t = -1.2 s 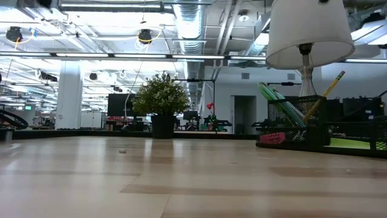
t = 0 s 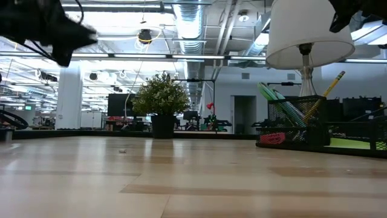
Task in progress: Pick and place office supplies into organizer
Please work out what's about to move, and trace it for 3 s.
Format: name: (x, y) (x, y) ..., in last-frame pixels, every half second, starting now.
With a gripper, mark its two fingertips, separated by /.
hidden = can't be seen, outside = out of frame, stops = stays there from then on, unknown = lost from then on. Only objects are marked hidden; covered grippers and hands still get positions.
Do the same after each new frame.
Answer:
robot's left gripper: (99, 40)/(98, 33) (72, 100)/(70, 98) stops

